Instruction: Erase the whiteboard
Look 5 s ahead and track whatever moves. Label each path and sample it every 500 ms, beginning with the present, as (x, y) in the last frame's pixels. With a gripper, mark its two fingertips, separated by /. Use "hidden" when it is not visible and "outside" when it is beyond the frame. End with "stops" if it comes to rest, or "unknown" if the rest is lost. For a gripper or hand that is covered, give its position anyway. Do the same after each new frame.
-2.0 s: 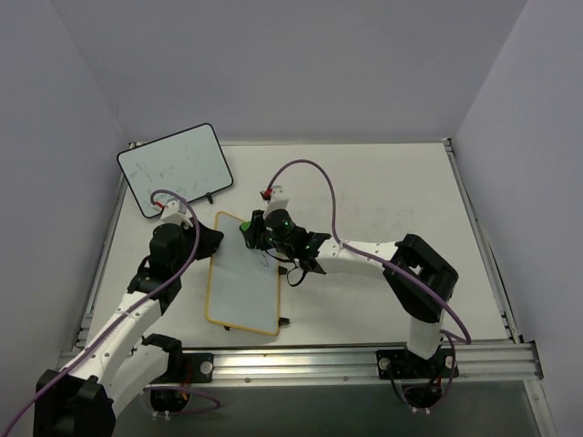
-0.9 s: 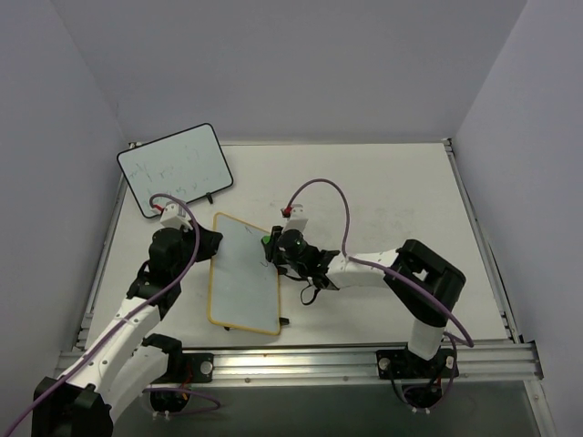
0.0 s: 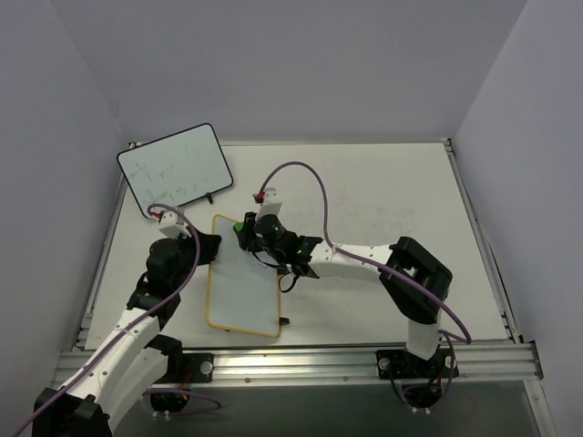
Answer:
green eraser: (240, 230) (256, 234) (253, 232) (266, 239) (275, 244) (262, 252) (259, 257) hidden hidden hidden hidden
robot's right gripper: (239, 234)/(244, 233) (256, 237)/(261, 237) (252, 236)/(257, 235) (263, 242)/(268, 242) (273, 247)/(278, 248) (260, 256)/(265, 256) (252, 264)/(257, 263) (265, 264)/(270, 264) (265, 266)/(270, 265) (257, 283)/(263, 282) (265, 282)/(271, 281)

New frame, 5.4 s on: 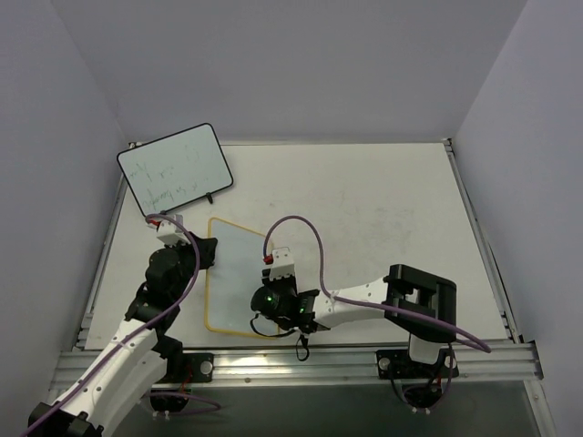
green eraser: hidden hidden (243, 261) (260, 257) hidden hidden hidden hidden hidden hidden hidden
robot's left gripper: (213, 239)/(216, 238) (212, 239)/(215, 239) (211, 239)/(214, 239) (212, 238)/(215, 238) (212, 238)/(215, 237) (212, 237)/(215, 237) (214, 238)/(217, 237) (213, 238)/(220, 237) (207, 240)/(222, 239) (196, 242)/(212, 239) (185, 236)/(205, 229)
robot's right gripper: (270, 282)/(275, 281) (235, 273)/(240, 271) (239, 269)/(245, 267) (258, 263)/(263, 263) (264, 262)/(269, 262) (264, 263)/(269, 262) (268, 266)/(273, 266) (260, 272)/(265, 270) (260, 267)/(265, 265) (263, 259)/(269, 258) (296, 234)/(301, 234)

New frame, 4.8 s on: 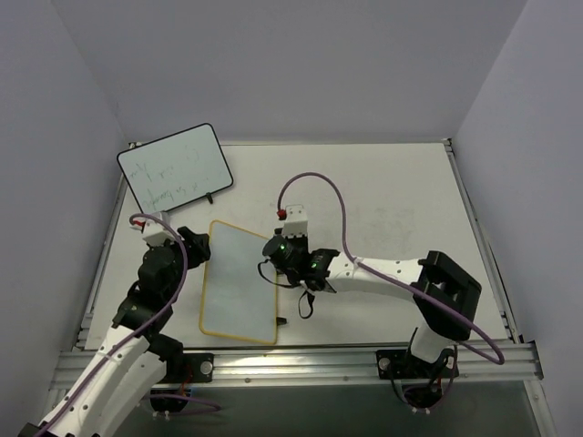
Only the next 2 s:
robot's left gripper: (188, 240)/(207, 235) (185, 219)/(207, 211) (188, 210)/(213, 206) (191, 211)/(215, 207) (187, 205)/(212, 200)
robot's right gripper: (283, 247)/(288, 246) (330, 193)/(335, 195) (358, 181)/(362, 182) (353, 181)/(371, 189) (353, 149)/(381, 161)

